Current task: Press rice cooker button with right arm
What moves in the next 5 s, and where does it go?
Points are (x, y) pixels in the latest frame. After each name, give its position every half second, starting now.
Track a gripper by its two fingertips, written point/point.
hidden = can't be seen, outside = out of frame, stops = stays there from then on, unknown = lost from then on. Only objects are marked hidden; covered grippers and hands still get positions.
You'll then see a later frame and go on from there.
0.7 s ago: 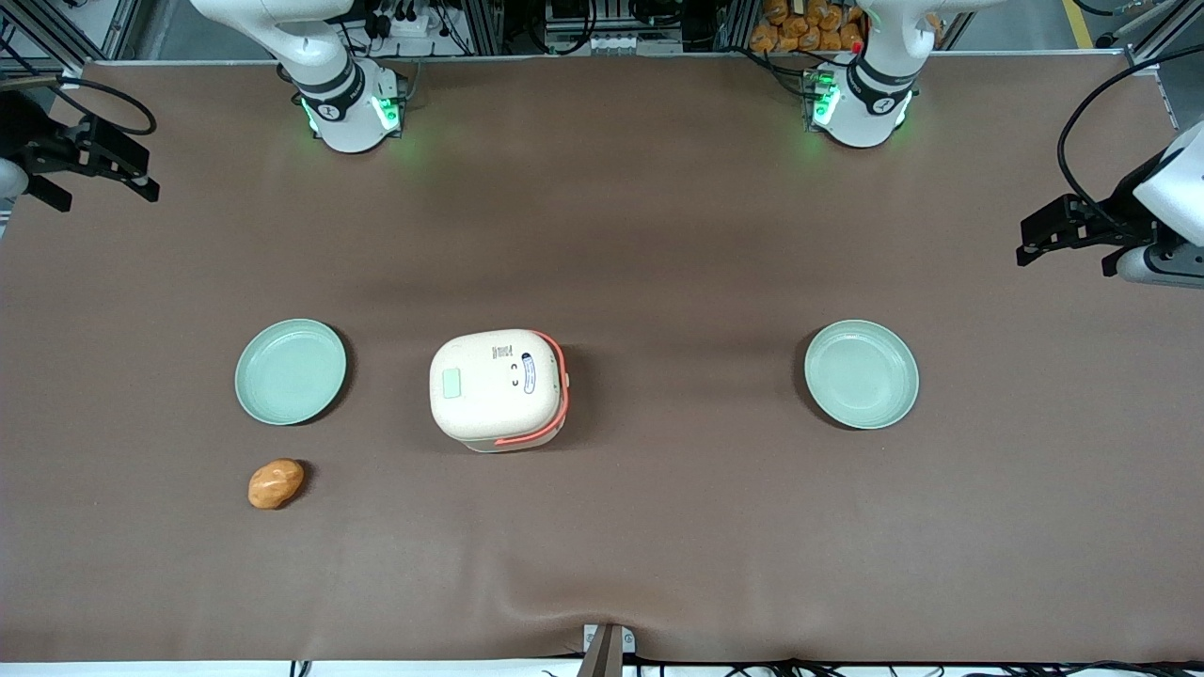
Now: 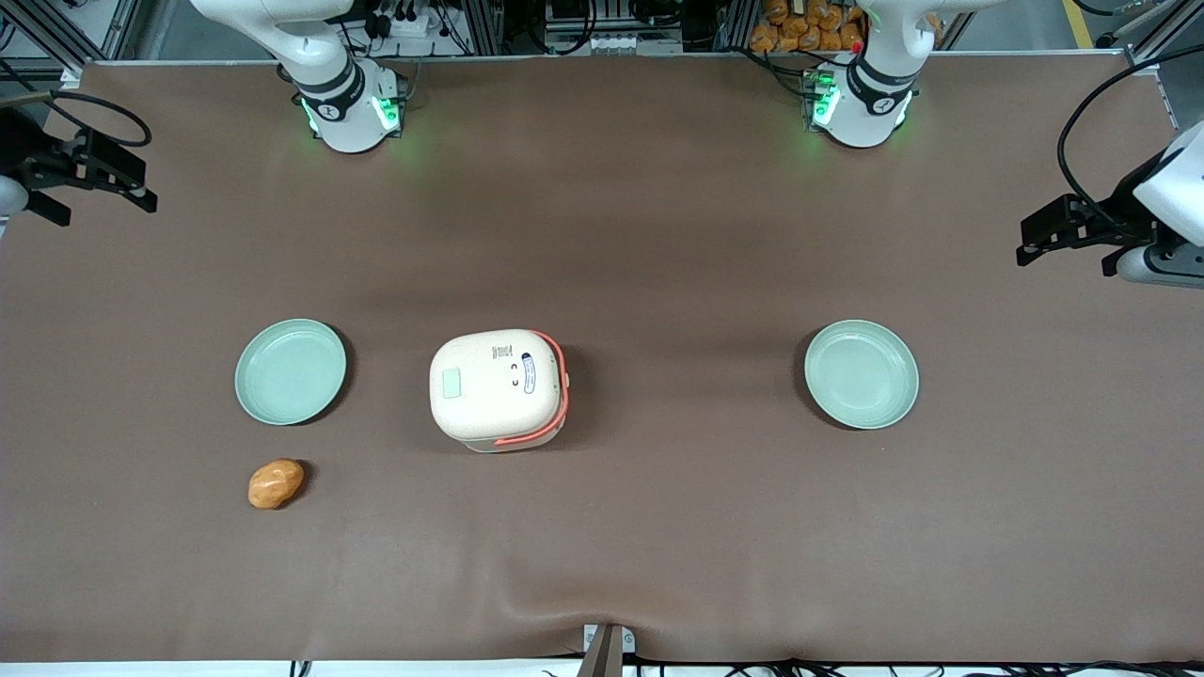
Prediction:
gripper: (76, 220)/(155, 207) (145, 255)/(212, 238) (277, 317)/(291, 313) (362, 355)/(366, 354) (407, 379)/(410, 378) (435, 388)/(439, 388) (441, 391)/(444, 391) (448, 394)/(451, 394) stops

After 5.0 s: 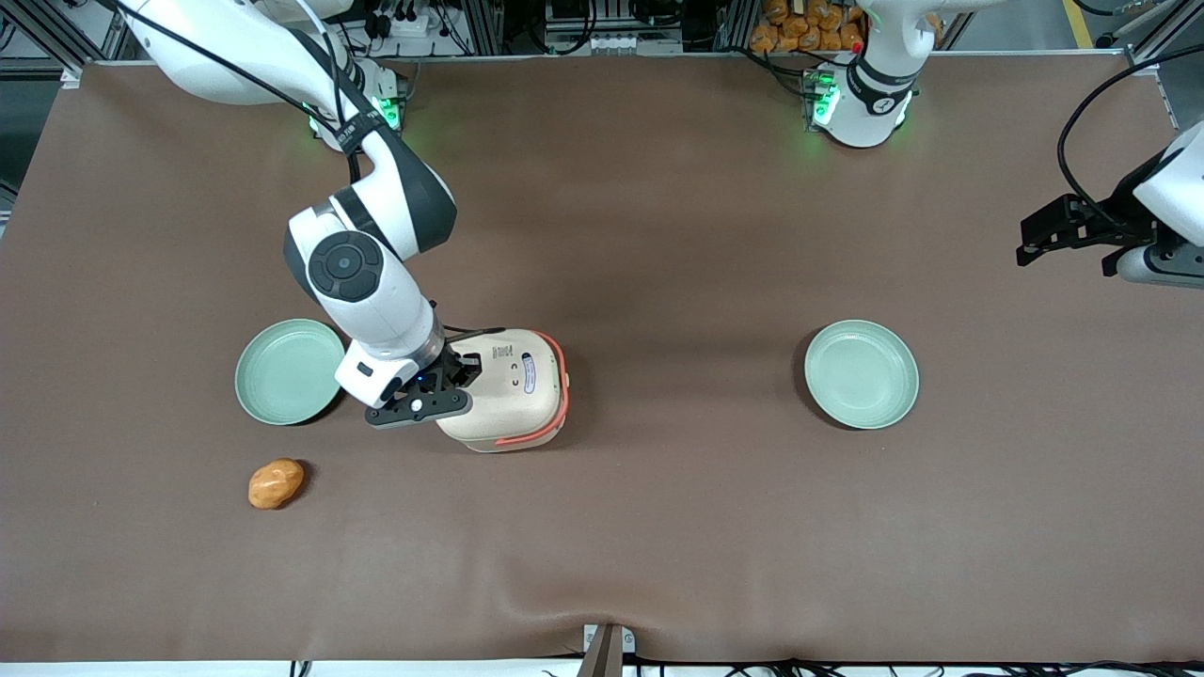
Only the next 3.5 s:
gripper: (450, 394)/(455, 393) (450, 380)/(455, 379) (426, 373)/(440, 372) (321, 335)/(364, 329) (192, 326)/(270, 317) (110, 322)/(189, 311) (94, 277)/(174, 267) (47, 226)/(129, 214)

